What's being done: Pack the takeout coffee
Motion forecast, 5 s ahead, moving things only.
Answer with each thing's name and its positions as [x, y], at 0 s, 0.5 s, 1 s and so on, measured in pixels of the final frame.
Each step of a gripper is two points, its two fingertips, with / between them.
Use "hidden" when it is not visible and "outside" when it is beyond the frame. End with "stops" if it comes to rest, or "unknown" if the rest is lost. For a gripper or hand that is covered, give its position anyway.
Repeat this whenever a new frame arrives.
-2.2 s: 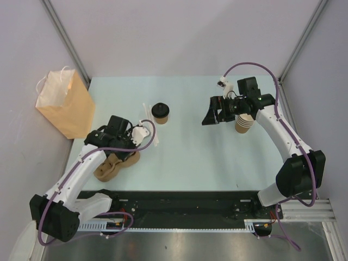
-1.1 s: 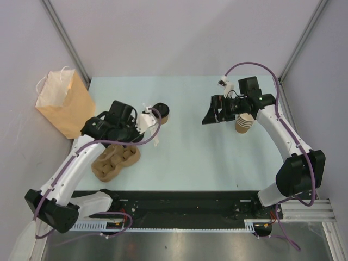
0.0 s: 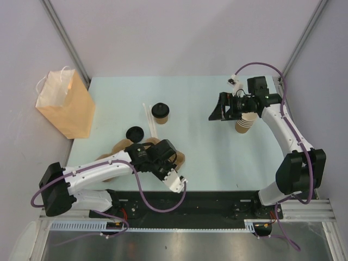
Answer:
brown paper bag: [66, 103] [66, 103] [66, 103] [66, 103] [66, 103] [66, 103] [66, 103] [66, 103] [75, 86] [115, 67] [183, 91]
brown pulp cup carrier: [164, 153] [160, 160] stops
robot's left gripper: [166, 168]/[166, 168] [160, 175]/[160, 175] [168, 159]/[157, 174] [134, 99]/[146, 121] [64, 91]/[88, 98] [40, 95]/[63, 98] [55, 100]/[75, 104] [66, 100]/[78, 102] [75, 89]/[75, 89] [106, 61]/[106, 61] [178, 94]/[178, 94]
robot's right gripper: [209, 119]/[221, 119] [209, 119]/[221, 119] [210, 119]/[221, 119] [212, 117]/[223, 117] [212, 116]/[224, 117] [212, 117]/[223, 117] [212, 117]/[223, 117] [212, 116]/[223, 117] [217, 114]/[228, 115] [238, 101]/[249, 104] [263, 89]/[274, 91]

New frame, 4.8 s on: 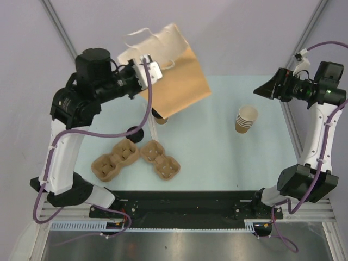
brown paper bag: [169, 71] [208, 127] [211, 138] [214, 148] [214, 149] [215, 145] [211, 149] [212, 148] stops
robot's left gripper: [153, 75]/[153, 75] [197, 122]/[197, 122] [200, 146]/[200, 146] [202, 151]/[202, 151] [202, 151]/[202, 151] [200, 152]/[200, 152] [198, 162]/[198, 162] [198, 160]/[198, 160] [200, 153]/[196, 165] [196, 127]/[197, 152] [157, 110]/[168, 128]
robot's right gripper: [255, 91]/[266, 93] [263, 96]/[275, 96] [241, 108]/[249, 101] [224, 126]/[230, 115] [215, 127]/[219, 119] [217, 112]/[217, 112] [219, 119]/[219, 119] [217, 131]/[217, 131] [219, 120]/[219, 120] [220, 120]/[220, 120] [223, 118]/[225, 116]

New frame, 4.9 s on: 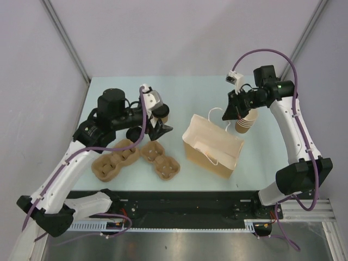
brown paper bag: [213, 146] [216, 145] [219, 144] [218, 144] [216, 144] [210, 142] [204, 140] stops
brown pulp cup carrier: [160, 160] [160, 160] [160, 160] [160, 160] [160, 160] [160, 160] [160, 160] [160, 160] [160, 160] [161, 159] [157, 140]
robot's left gripper: [163, 107]/[173, 128] [154, 120]/[164, 135] [153, 125]/[162, 139] [151, 132]/[160, 144] [148, 131]/[158, 142] [145, 130]/[155, 140] [144, 133]/[153, 143] [143, 138]/[149, 144] [143, 146]/[147, 150] [145, 148]/[147, 150] [144, 134]/[144, 134]
robot's right gripper: [223, 119]/[223, 118] [226, 110]/[236, 98] [212, 114]/[213, 94] [201, 126]/[196, 113] [197, 118]/[197, 118] [200, 113]/[200, 113] [207, 109]/[207, 109] [204, 112]/[208, 107] [209, 108]/[214, 102] [210, 108]/[216, 101] [214, 105]/[220, 98]

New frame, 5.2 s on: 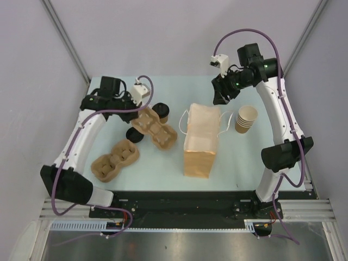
brown paper bag: [202, 140] [202, 140] [202, 140] [200, 143] [197, 143] [192, 142] [192, 144] [192, 146] [190, 145] stops
brown pulp cup carrier: [154, 128] [150, 83] [187, 99] [196, 105] [200, 120] [192, 142] [191, 145] [190, 149] stops
robot's left gripper: [137, 117]/[137, 117] [122, 69]/[122, 69] [168, 83]/[168, 83] [185, 93]/[185, 93] [194, 106]/[194, 106] [191, 124]/[191, 124] [189, 138]/[189, 138] [189, 136]/[189, 136] [187, 136]/[187, 136] [189, 136]/[189, 136] [190, 139]/[190, 139]
robot's right gripper: [214, 103]/[221, 96] [215, 104]/[221, 95] [210, 112]/[215, 104] [208, 113]/[209, 112] [205, 113]/[205, 113] [202, 115]/[202, 115] [200, 117]/[200, 117] [198, 120]/[198, 120] stops

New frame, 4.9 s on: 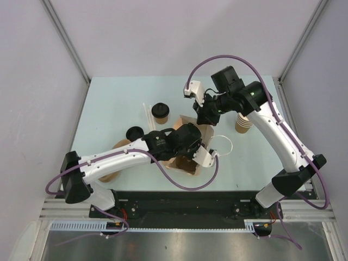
robot's left gripper: [190, 139]/[190, 139] [191, 135]/[189, 141] [192, 127]/[189, 141] [193, 117]/[191, 136] [196, 106]/[198, 130] [178, 88]/[188, 114] [136, 83]/[153, 102] [141, 96]/[157, 106] [149, 102]/[163, 108] [149, 107]/[164, 113] [151, 107]/[166, 112]
robot's right gripper: [197, 123]/[197, 123] [198, 121]/[198, 121] [199, 121]/[199, 121] [203, 119]/[203, 119] [207, 116]/[207, 116] [207, 115]/[207, 115] [208, 120]/[208, 120] [206, 122]/[206, 122] [206, 119]/[206, 119] [209, 119]/[209, 119] [209, 118]/[209, 118]

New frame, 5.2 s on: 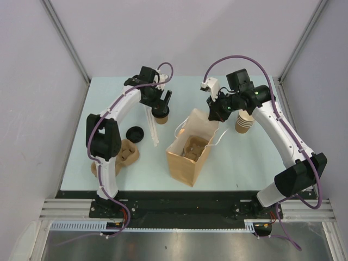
brown paper bag: [192, 147] [192, 147] [192, 147] [193, 147] [194, 146] [193, 142] [193, 140] [193, 140] [192, 140] [190, 139] [187, 139]
coffee cup with black lid: [160, 113] [160, 113] [160, 113] [160, 112] [160, 106] [171, 75] [195, 100] [195, 116] [196, 126] [192, 137] hidden
robot's left gripper: [152, 106]/[166, 112] [153, 108]/[167, 113] [153, 109]/[167, 113] [155, 109]/[167, 113] [155, 103]/[166, 107] [157, 61]/[167, 72] [191, 92]/[195, 108] [190, 107]/[196, 122] [195, 113]/[199, 129] [193, 122]/[197, 137] [184, 124]/[188, 139]
robot's right gripper: [209, 118]/[209, 118] [210, 118]/[210, 118] [211, 118]/[211, 118] [211, 118]/[211, 118] [211, 117]/[211, 117] [212, 113]/[212, 113] [211, 110]/[211, 110] [210, 109]/[210, 109] [209, 109]/[209, 109] [208, 109]/[208, 109] [211, 119]/[211, 119]

